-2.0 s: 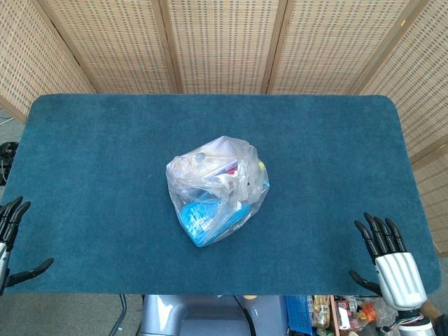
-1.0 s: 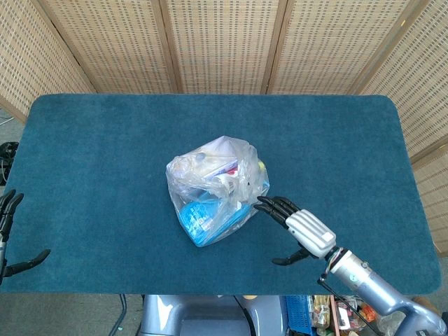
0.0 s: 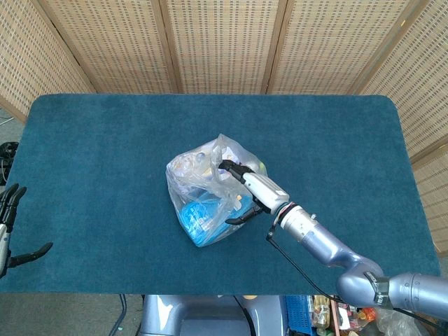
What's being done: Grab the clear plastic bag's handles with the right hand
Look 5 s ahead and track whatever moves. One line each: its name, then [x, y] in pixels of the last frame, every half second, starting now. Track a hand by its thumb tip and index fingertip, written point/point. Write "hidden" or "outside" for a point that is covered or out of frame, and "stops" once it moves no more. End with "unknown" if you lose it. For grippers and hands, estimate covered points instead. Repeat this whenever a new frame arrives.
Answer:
left robot hand: [53, 244]/[27, 188] [51, 240]/[24, 184] [52, 237]/[25, 182] [56, 235]/[31, 180] [108, 209]/[115, 164] [165, 192]/[182, 167] [185, 184]/[194, 169] [186, 183]/[189, 178] [186, 174]/[187, 169] [192, 163]/[191, 148] [205, 152]/[201, 112]
right robot hand: [226, 221]/[219, 167] [216, 201]/[212, 154] [203, 191]/[198, 158] [205, 186]/[196, 167] [212, 192]/[204, 171] [216, 186]/[209, 165] [218, 185]/[211, 165] [221, 182]/[215, 163] [223, 181]/[218, 162] [223, 182]/[217, 162] [219, 184]/[213, 163]

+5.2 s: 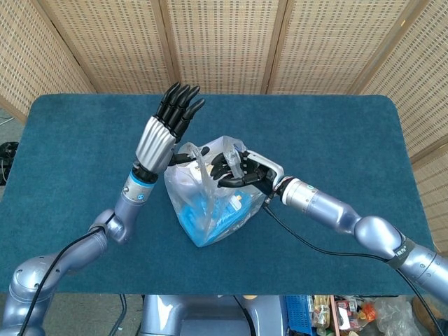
left robot hand: [209, 148]/[204, 100] [227, 160]/[237, 115] [232, 156]/[245, 111] [232, 148]/[244, 102] [233, 145]/[246, 99] [231, 144]/[242, 96] [221, 145]/[234, 96] [195, 148]/[210, 98] [142, 153]/[145, 99] [86, 175]/[74, 119] [52, 207]/[25, 153]
right robot hand: [218, 184]/[211, 163] [211, 179]/[207, 157] [209, 182]/[205, 159] [204, 185]/[198, 161] [204, 186]/[201, 163] [214, 191]/[210, 174] [227, 195]/[219, 175] [238, 191]/[222, 173] [235, 181]/[217, 162] [238, 179]/[212, 160] [241, 175]/[211, 159]

